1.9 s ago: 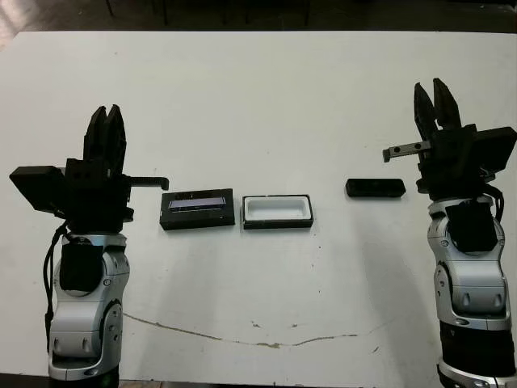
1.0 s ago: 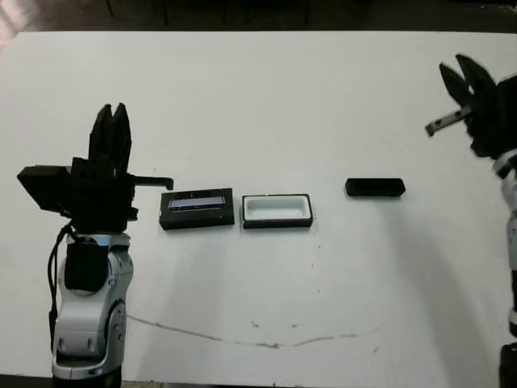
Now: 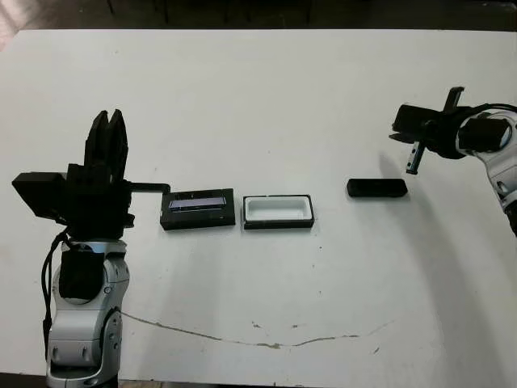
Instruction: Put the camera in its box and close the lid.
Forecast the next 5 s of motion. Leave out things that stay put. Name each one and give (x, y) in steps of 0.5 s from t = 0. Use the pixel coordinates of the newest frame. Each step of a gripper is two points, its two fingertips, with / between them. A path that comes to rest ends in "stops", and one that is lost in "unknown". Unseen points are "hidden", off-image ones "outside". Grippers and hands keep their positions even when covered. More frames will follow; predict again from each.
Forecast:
black rectangular camera: (376, 188) (376, 188) (376, 188) (377, 197) (373, 204) (371, 207) stops
left gripper: (104, 111)/(117, 109) (106, 111)/(119, 109) (107, 109)/(120, 108) (107, 108)/(120, 107) (109, 109)/(122, 108) (111, 110)/(125, 109) (113, 115)/(126, 114) (114, 119)/(127, 118) (113, 120)/(126, 119) (115, 122)/(128, 121) (118, 124)/(131, 124)
right gripper: (389, 137)/(393, 125) (385, 165)/(387, 154) (386, 175)/(388, 166) (389, 192)/(390, 182) (384, 200)/(383, 190) (383, 204)/(381, 194) (397, 175)/(402, 165) (399, 166)/(416, 153) (385, 182)/(416, 165) (370, 200)/(418, 173) (353, 213)/(409, 185)

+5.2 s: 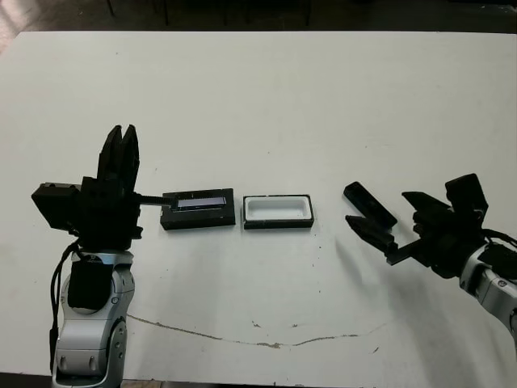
black rectangular camera: (371, 207) (371, 207) (370, 205) (370, 204) (367, 186) (363, 164) (336, 142) (305, 157) (298, 174) (295, 186) (292, 198)
right gripper: (346, 217)/(402, 193) (341, 233)/(396, 206) (354, 226)/(393, 207) (367, 220)/(389, 208) (369, 201)/(387, 191) (368, 180)/(386, 169) (345, 157)/(359, 140) (320, 166)/(324, 143) (311, 180)/(313, 157) (309, 192)/(309, 169) (307, 204)/(306, 182)

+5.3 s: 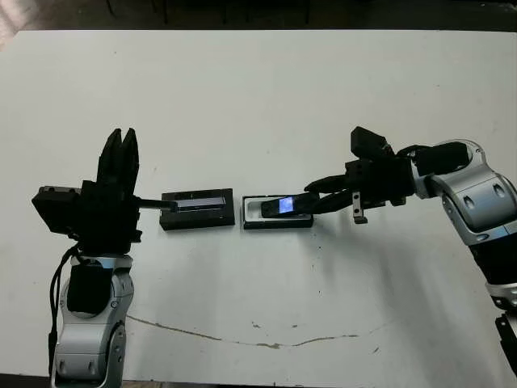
black rectangular camera: (291, 205) (289, 205) (276, 209) stops
right gripper: (305, 211)/(304, 189) (304, 210)/(302, 188) (294, 217)/(291, 196) (289, 216)/(288, 192) (293, 184)/(316, 140) (294, 163)/(331, 109) (286, 177)/(302, 154) (287, 176)/(295, 165) (286, 192)/(292, 180) (303, 172)/(312, 161) (320, 154)/(331, 144)

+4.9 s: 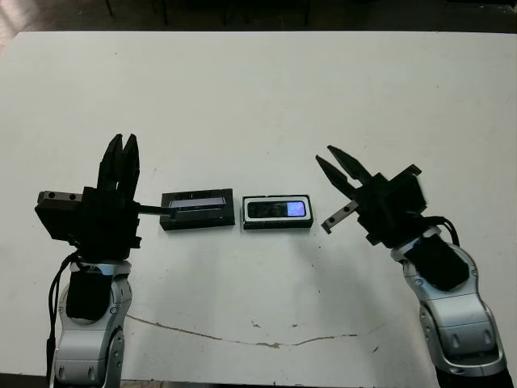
left gripper: (120, 134)/(132, 134) (136, 122)/(152, 145) (152, 111)/(171, 155) (176, 133)/(186, 194) (189, 150)/(190, 211) (192, 159)/(191, 219) (194, 167)/(192, 227) (196, 175)/(192, 236) (190, 183)/(189, 241) (182, 191)/(185, 238) (175, 196)/(183, 229)
right gripper: (316, 156)/(327, 146) (335, 144)/(347, 136) (355, 132)/(366, 125) (358, 134)/(368, 126) (356, 138)/(367, 131) (357, 139)/(367, 132) (357, 139)/(367, 132) (358, 139)/(367, 132) (357, 144)/(367, 136) (357, 147)/(367, 140) (357, 150)/(367, 142)

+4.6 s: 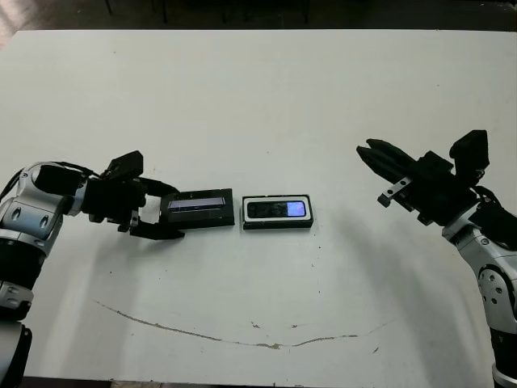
black box lid with label: (197, 209) (195, 207) (198, 183) (216, 186) (234, 189) (249, 191) (259, 193) (264, 196) (272, 200) (279, 205) (282, 209)
left gripper: (180, 193)/(184, 234) (174, 197)/(183, 228) (173, 174)/(187, 209) (191, 177)/(205, 211) (210, 179)/(223, 213) (224, 184)/(238, 217) (233, 192)/(246, 225) (238, 195)/(249, 228) (245, 195)/(257, 230) (253, 195)/(263, 231) (257, 196)/(265, 233)

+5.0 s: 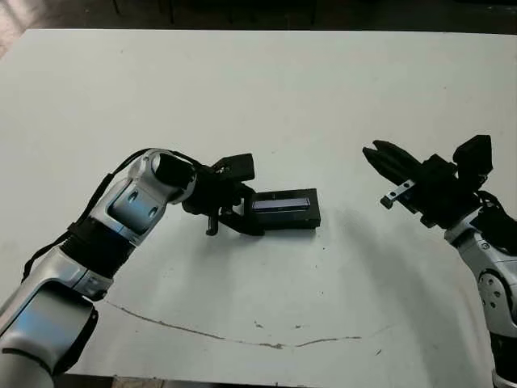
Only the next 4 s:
left gripper: (257, 196)/(265, 233) (255, 196)/(263, 234) (256, 196)/(263, 233) (267, 192)/(269, 255) (234, 169)/(252, 224) (201, 146)/(235, 192) (212, 145)/(246, 172) (277, 173)/(290, 174) (287, 192)/(297, 194)
right gripper: (363, 149)/(373, 141) (360, 150)/(371, 143) (359, 151)/(369, 145) (359, 153)/(368, 145) (358, 154)/(368, 146) (358, 155)/(368, 147) (363, 151)/(373, 143) (376, 139)/(387, 132) (389, 129)/(401, 123)

